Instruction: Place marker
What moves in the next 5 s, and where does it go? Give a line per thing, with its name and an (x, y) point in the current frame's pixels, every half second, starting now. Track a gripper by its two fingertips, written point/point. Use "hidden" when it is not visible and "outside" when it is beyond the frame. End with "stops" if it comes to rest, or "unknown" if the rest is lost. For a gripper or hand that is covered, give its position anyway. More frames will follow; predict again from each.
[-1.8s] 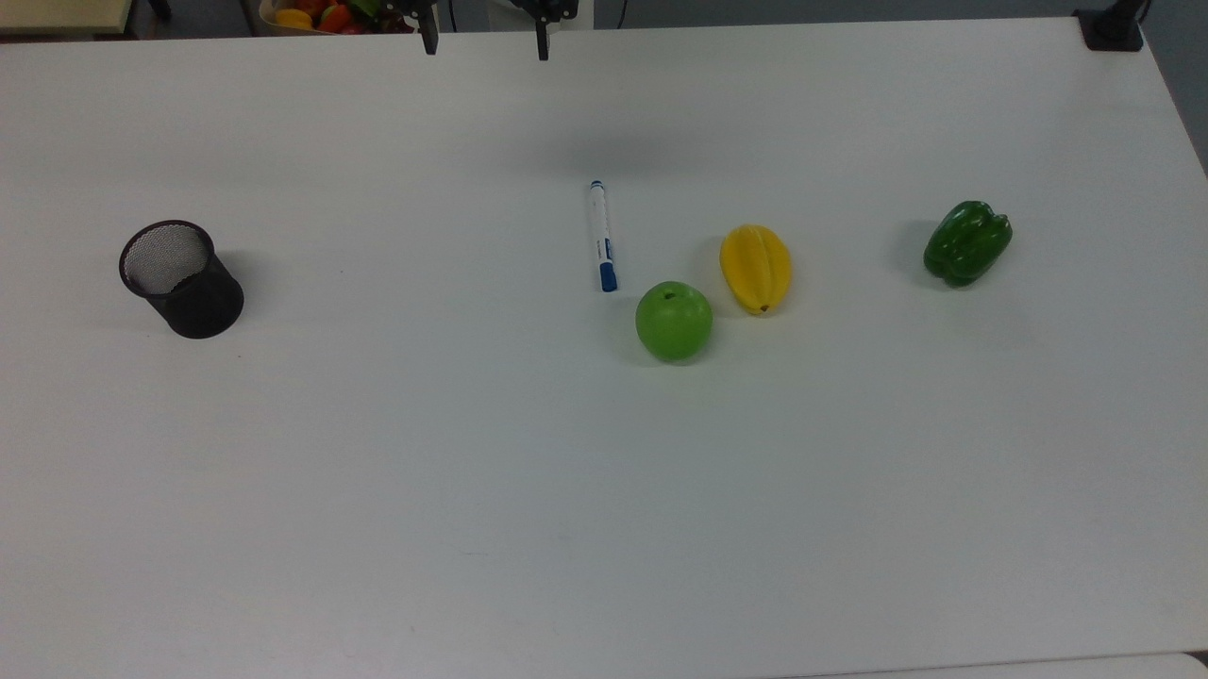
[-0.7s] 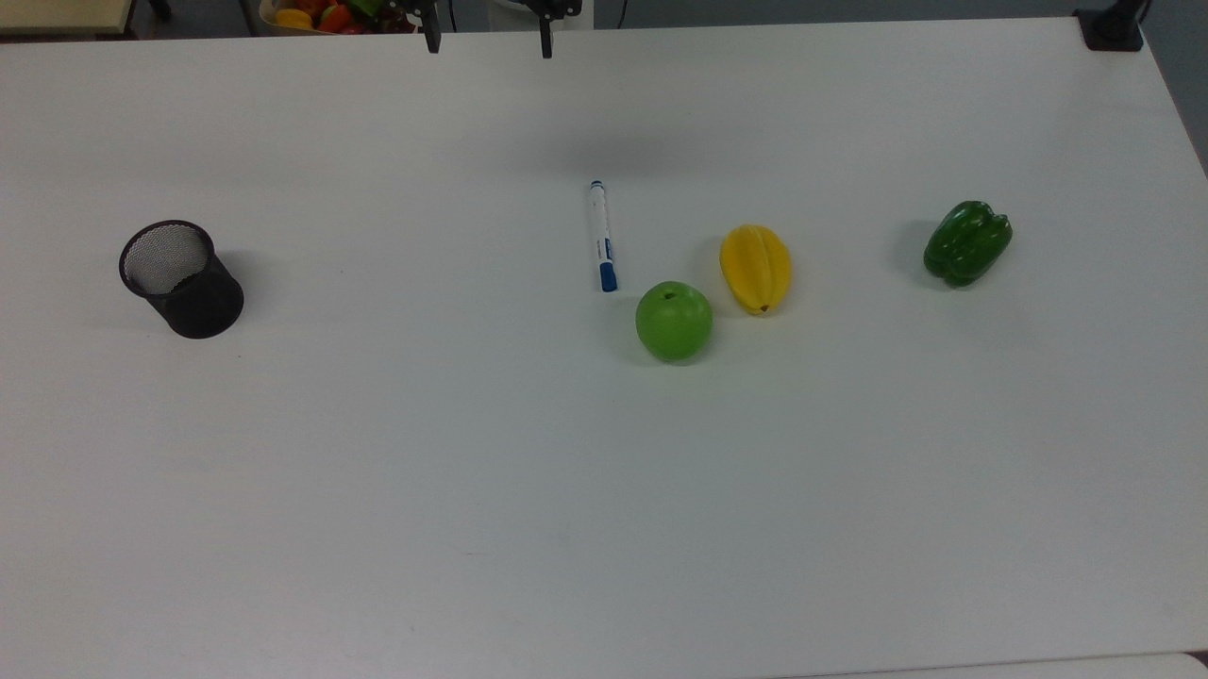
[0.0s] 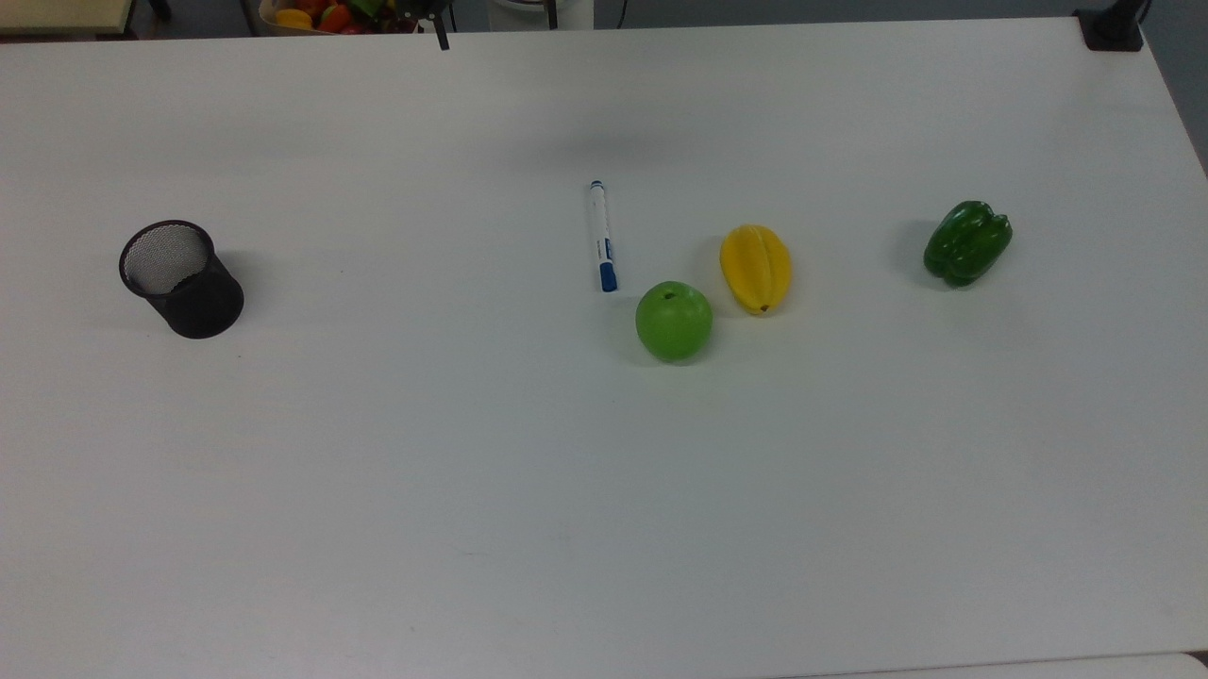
white marker with blue cap: (602, 236) (602, 236) (602, 236) (602, 236) (604, 236) (607, 236) (595, 205) (563, 127) (463, 67) (342, 33) (185, 117)
black two-finger robot gripper: (446, 47)/(553, 26) (480, 85)/(582, 67) (528, 157)/(622, 147) (562, 217)/(645, 212) (582, 247)/(633, 245) (597, 253)/(616, 253) (585, 223)/(604, 223) (552, 146)/(573, 147) (450, 82)/(474, 87) (327, 43)/(351, 53) (166, 121)/(190, 133)

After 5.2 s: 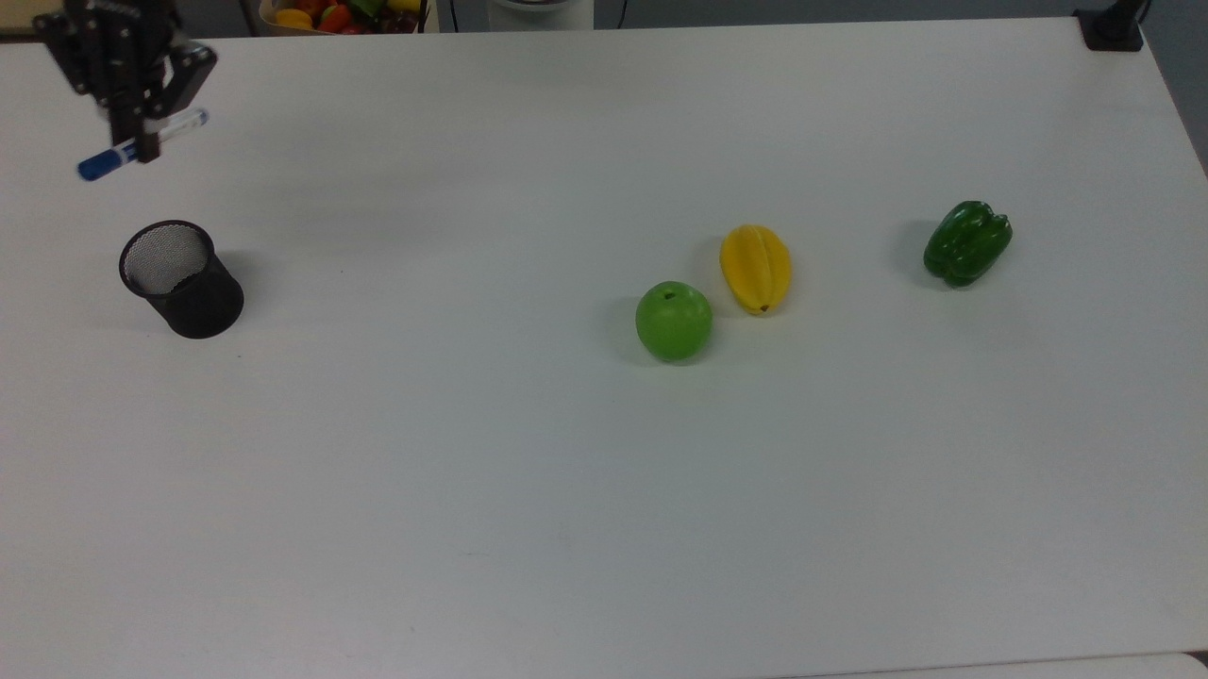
white marker with blue cap: (143, 143) (92, 206) (89, 244) (133, 256) (151, 262) (153, 264) (163, 276) stops
black two-finger robot gripper: (125, 147)/(147, 158) (75, 208)/(93, 220) (73, 244)/(89, 255) (117, 256)/(133, 268) (136, 262)/(151, 274) (131, 257)/(155, 273) (107, 233)/(176, 270) (111, 175)/(192, 208) (190, 66)/(275, 91) (347, 2)/(440, 23) (445, 14)/(558, 26)

